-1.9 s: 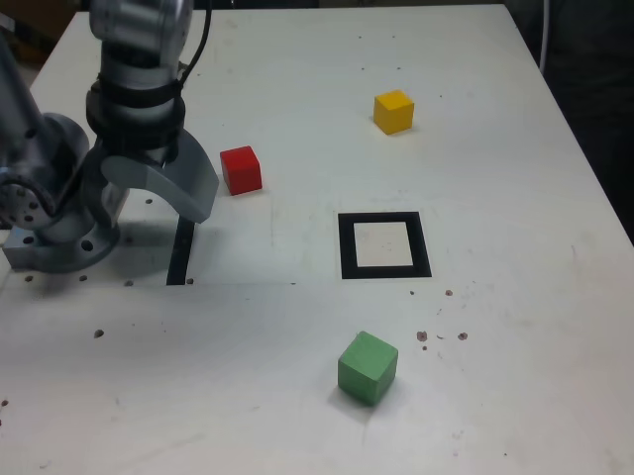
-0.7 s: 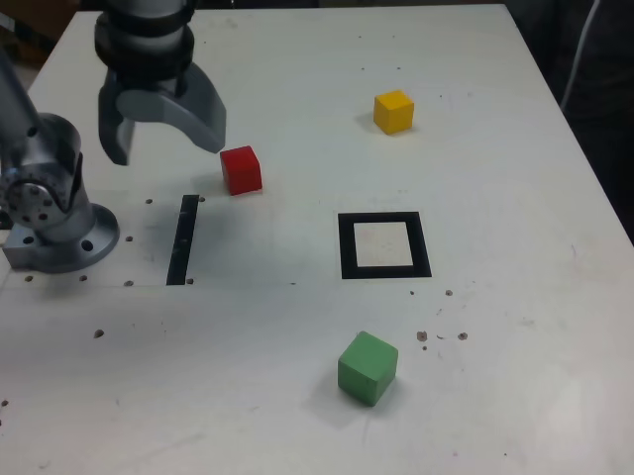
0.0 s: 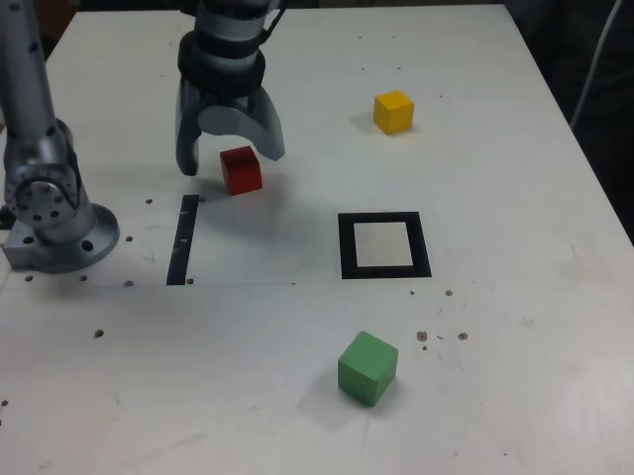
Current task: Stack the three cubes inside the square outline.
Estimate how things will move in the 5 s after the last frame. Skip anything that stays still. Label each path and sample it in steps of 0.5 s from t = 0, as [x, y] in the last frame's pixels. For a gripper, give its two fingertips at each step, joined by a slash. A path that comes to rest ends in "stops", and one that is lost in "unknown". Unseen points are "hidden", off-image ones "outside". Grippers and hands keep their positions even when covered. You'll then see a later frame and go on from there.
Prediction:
red cube: [241, 170] [241, 170] [244, 171] [265, 162] [301, 172] [337, 198] [373, 225] [375, 229] stops
gripper: [268, 170]/[193, 161] [266, 188]/[213, 181] [254, 188]/[222, 186] [248, 176]/[229, 175] [339, 198]/[318, 195] [363, 226]/[339, 222] [378, 239]/[355, 235] [403, 248]/[357, 239] [432, 246]/[349, 229] [418, 111]/[338, 103] [420, 80]/[357, 81]

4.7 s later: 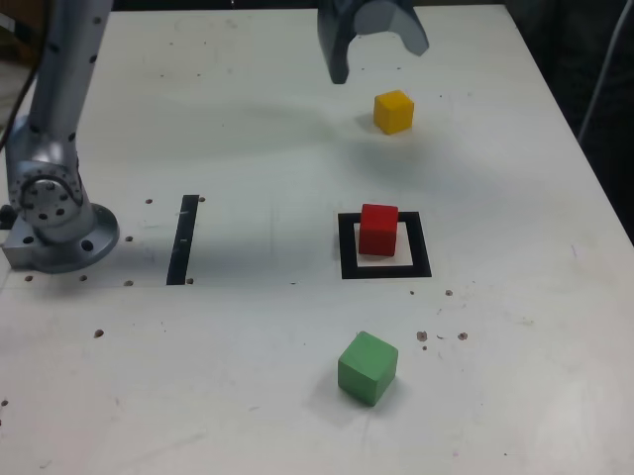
yellow cube: [393, 112] [395, 112] [396, 112] [398, 113] [405, 93] [389, 124] [377, 166] [378, 188] [378, 198] [376, 204] [376, 204]
gripper: [411, 71]/[342, 72] [416, 93]/[356, 92] [413, 121]/[366, 120] [399, 128]/[381, 129] [394, 116]/[388, 116] [380, 140]/[371, 138] [369, 179]/[359, 178] [368, 202]/[358, 201] [368, 214]/[359, 212] [393, 227]/[356, 220] [428, 229]/[353, 213]

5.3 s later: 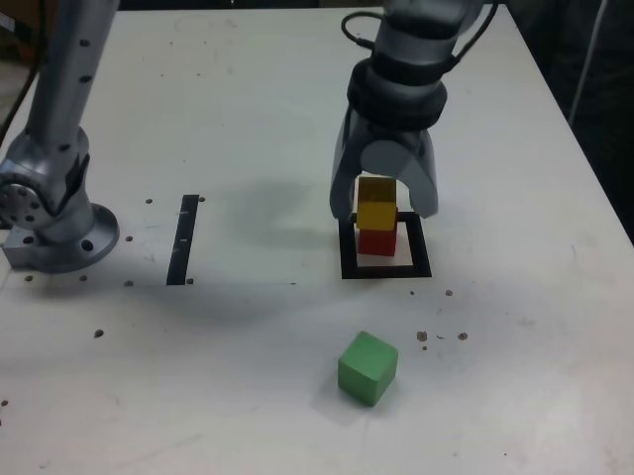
green cube: [368, 368] [368, 368] [368, 368] [368, 368] [364, 366] [364, 366] [355, 267] [349, 162] [362, 147] [367, 157] [373, 168]
gripper: [432, 224]/[349, 207] [424, 263]/[326, 224] [387, 351]/[309, 294] [384, 400]/[321, 339] [370, 404]/[322, 358] [354, 395]/[336, 379] [335, 319]/[331, 316] [331, 150]/[331, 150] [340, 167]/[340, 167] [346, 176]/[346, 176] [354, 187]/[353, 186]

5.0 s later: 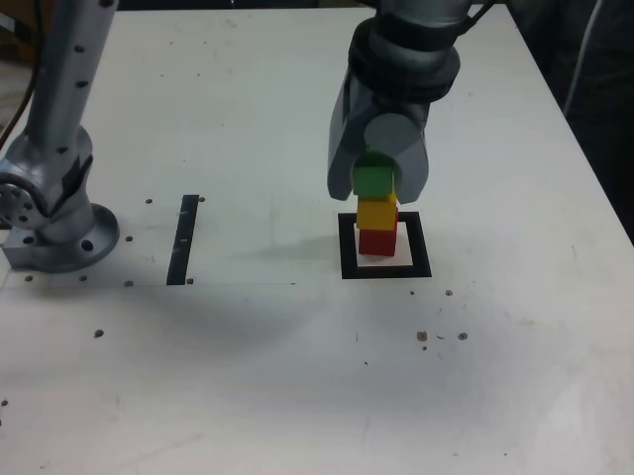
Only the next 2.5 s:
gripper: [354, 187]/[353, 186] [395, 201]/[352, 193] [435, 208]/[348, 190] [405, 139]/[305, 125] [287, 142]/[189, 128] [221, 227]/[133, 208]

